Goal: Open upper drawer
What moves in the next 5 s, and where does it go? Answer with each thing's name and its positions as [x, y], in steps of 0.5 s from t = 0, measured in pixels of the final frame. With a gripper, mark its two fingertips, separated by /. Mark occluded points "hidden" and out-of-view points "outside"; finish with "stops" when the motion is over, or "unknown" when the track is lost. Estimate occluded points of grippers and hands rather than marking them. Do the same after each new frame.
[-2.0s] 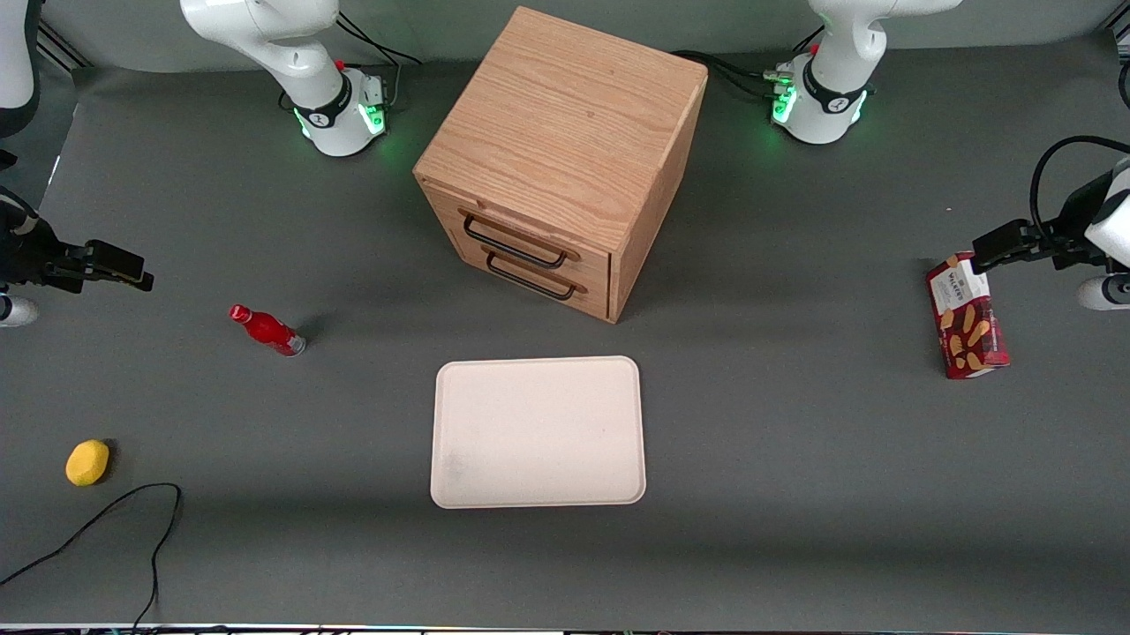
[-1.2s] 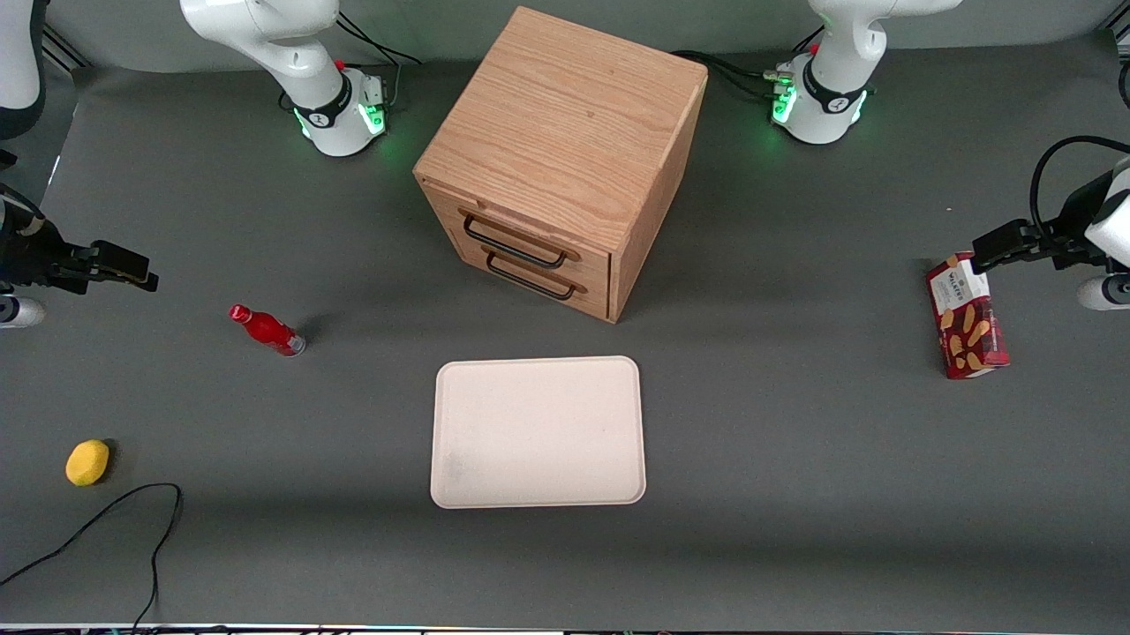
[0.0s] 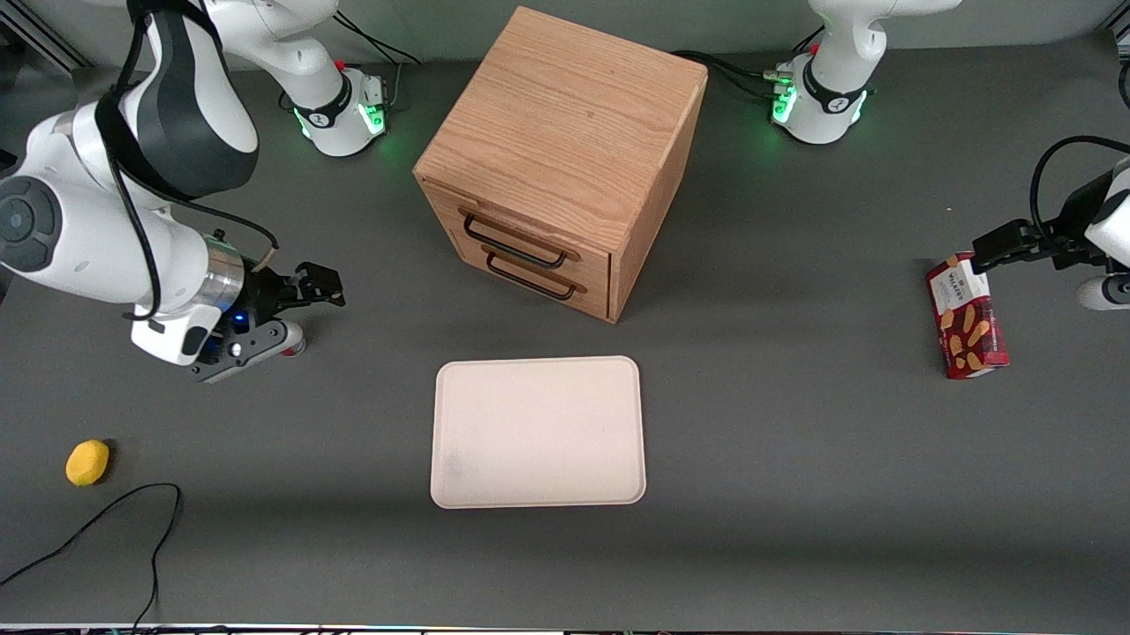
gripper: [287, 327]/[340, 300] [316, 336]/[364, 297] [395, 326]/[434, 279] [431, 305]/[463, 256] [445, 291]/[475, 241] [467, 282]/[495, 233] [478, 273]/[505, 225] [480, 277]/[508, 229] [485, 288]/[513, 241] [491, 290]/[519, 244] [488, 296]/[517, 250]

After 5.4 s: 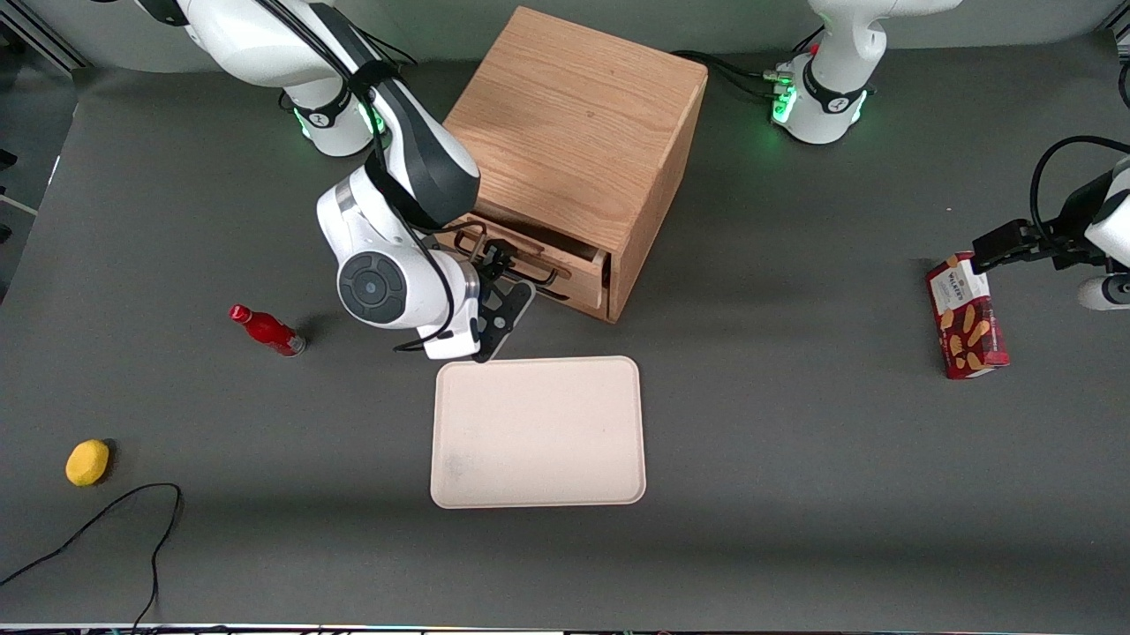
wooden upper drawer with black handle: [540, 183] [534, 196] [530, 207] [522, 221] [517, 231] [512, 243] [503, 257] [499, 267] [495, 276] [490, 287] [485, 296]
gripper: [480, 308]/[509, 263] [476, 321]/[506, 276] [466, 333]/[496, 289] [451, 350]/[483, 306] [445, 364]/[477, 320] [438, 375]/[471, 332] [426, 391]/[461, 349] [418, 403]/[453, 361] [416, 414]/[453, 373] [402, 426]/[440, 387] [395, 432]/[433, 393]

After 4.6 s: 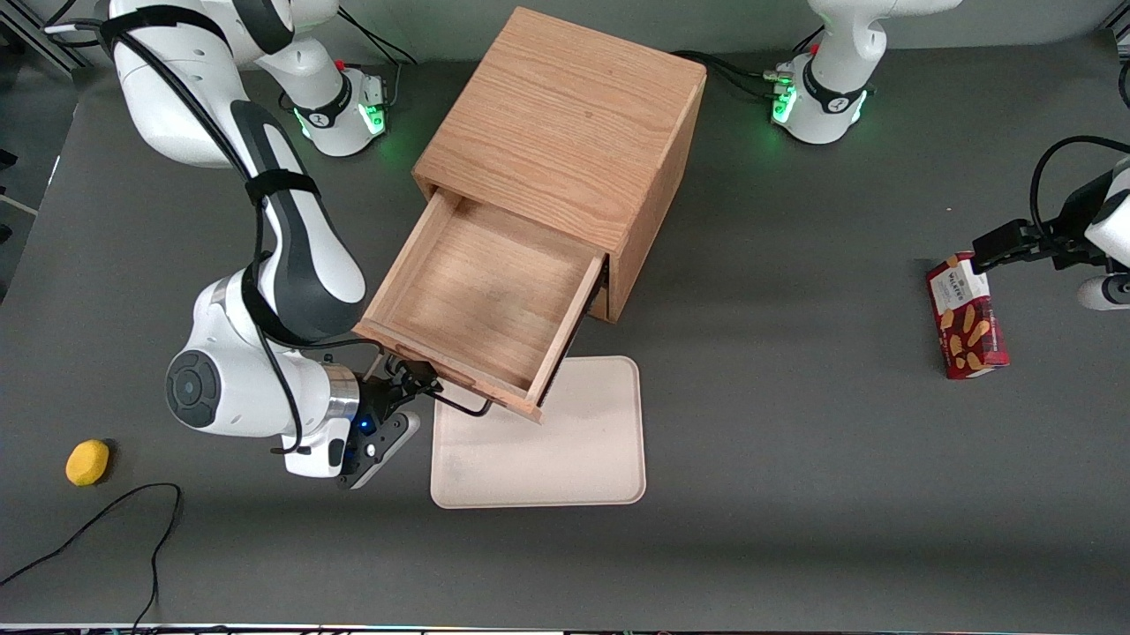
gripper: [400, 428]/[438, 388] [392, 434]/[432, 396] [385, 438]/[424, 400] [385, 439]/[424, 400] [370, 433]/[410, 393] [269, 417]/[316, 380] [196, 344]/[251, 324] [163, 277]/[220, 271] [168, 264]/[224, 271] [147, 254]/[206, 255] [126, 251]/[185, 249]

